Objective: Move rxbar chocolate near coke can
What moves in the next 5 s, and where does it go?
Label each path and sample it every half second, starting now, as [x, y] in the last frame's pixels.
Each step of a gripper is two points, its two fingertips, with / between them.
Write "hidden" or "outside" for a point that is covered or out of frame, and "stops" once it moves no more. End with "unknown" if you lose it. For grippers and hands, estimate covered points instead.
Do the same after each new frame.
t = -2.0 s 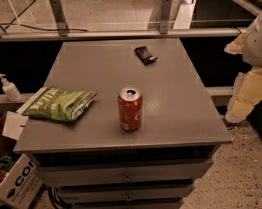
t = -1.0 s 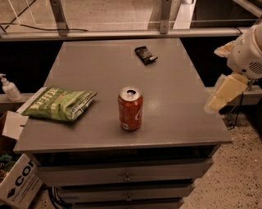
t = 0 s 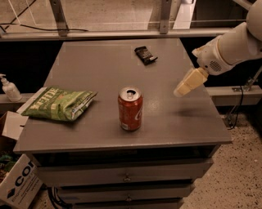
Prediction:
black rxbar chocolate bar: [146, 56] [146, 56] [146, 56] [146, 56] [146, 56] [146, 56] [142, 56] [137, 58] [137, 57] [138, 56] [140, 55]
robot gripper with yellow fingers: [176, 93]/[193, 52] [162, 89]/[181, 53] [152, 80]/[174, 51] [145, 73]/[168, 49] [138, 70]/[161, 48] [134, 68]/[156, 48] [133, 67]/[149, 52] [133, 67]/[143, 55] [135, 64]/[141, 57] [136, 62]/[140, 58] [139, 60]/[141, 58]

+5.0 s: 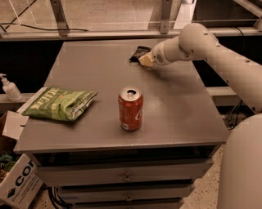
black rxbar chocolate bar: [140, 55] [147, 46] [158, 25] [163, 31] [167, 43] [166, 45] [170, 50] [176, 64] [180, 84] [176, 97] [173, 102]
robot gripper with yellow fingers: [139, 60]/[141, 58] [150, 46]/[151, 44] [163, 25]/[163, 22] [169, 31]/[170, 27] [174, 42]/[174, 38] [174, 44]/[174, 40] [179, 49]/[179, 45] [187, 62]/[187, 58] [191, 81]/[191, 77] [186, 100]/[186, 95] [179, 113]/[179, 108]

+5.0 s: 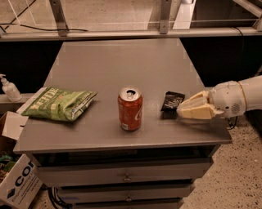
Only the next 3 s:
black rxbar chocolate bar: [173, 102] [169, 106] [163, 107] [160, 109] [159, 109] [159, 112] [159, 113]
robot gripper with yellow fingers: [179, 113]/[179, 108] [173, 116]/[174, 111] [167, 115]/[168, 109] [165, 116]/[166, 110] [163, 116]/[165, 110] [166, 122]/[161, 107] [178, 133]/[163, 97]

